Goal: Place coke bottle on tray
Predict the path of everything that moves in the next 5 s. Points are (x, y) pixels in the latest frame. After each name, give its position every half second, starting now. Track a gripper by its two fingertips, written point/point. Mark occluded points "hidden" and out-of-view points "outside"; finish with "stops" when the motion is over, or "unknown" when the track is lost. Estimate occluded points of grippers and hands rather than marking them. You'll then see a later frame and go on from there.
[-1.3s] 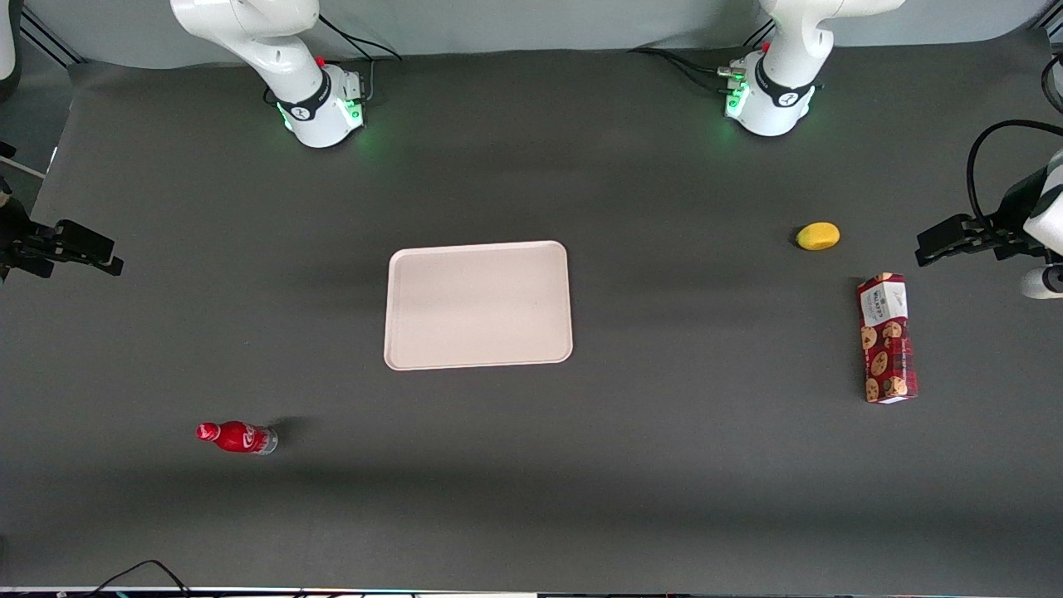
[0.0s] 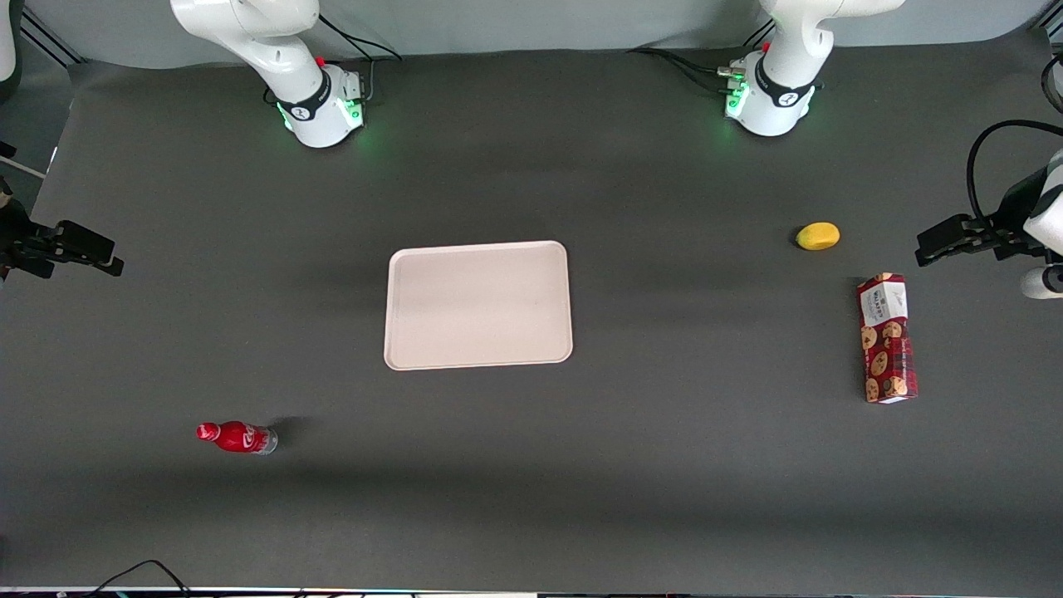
red coke bottle: (241, 437) (241, 437) (241, 437) (241, 437) (241, 437) (241, 437) (241, 437) (241, 437) (241, 436) (241, 425) (189, 354)
gripper: (56, 273)/(119, 271) (65, 285)/(128, 282) (103, 351)/(160, 341) (154, 396)/(207, 384) (181, 424)/(231, 408) (182, 431)/(232, 415) (193, 435)/(242, 419) (200, 436)/(239, 421) (213, 434)/(230, 427) (210, 423)/(226, 416) (150, 347)/(168, 337)

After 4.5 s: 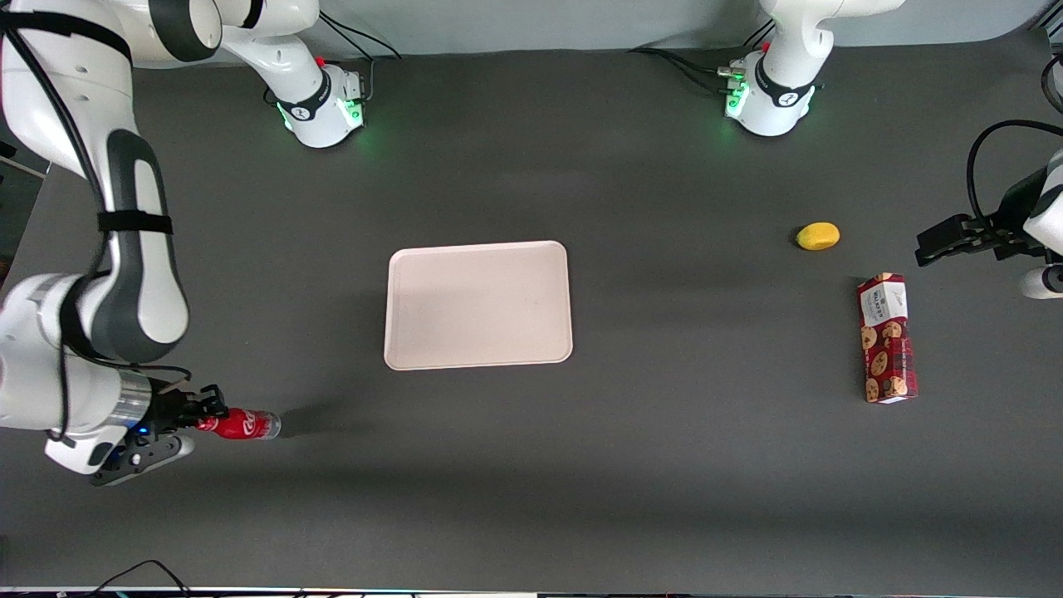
red coke bottle: (241, 424) (191, 353) (268, 336) (368, 335) (381, 328) (393, 321) stops
gripper: (209, 422)/(226, 415) (148, 345)/(167, 335) (239, 328)/(257, 321) (350, 322)/(367, 319) (382, 310)/(398, 308) (379, 310)/(394, 308) (366, 312)/(400, 308) (356, 316)/(404, 310) (251, 306)/(310, 305) (110, 270)/(169, 274) (89, 262)/(149, 272)

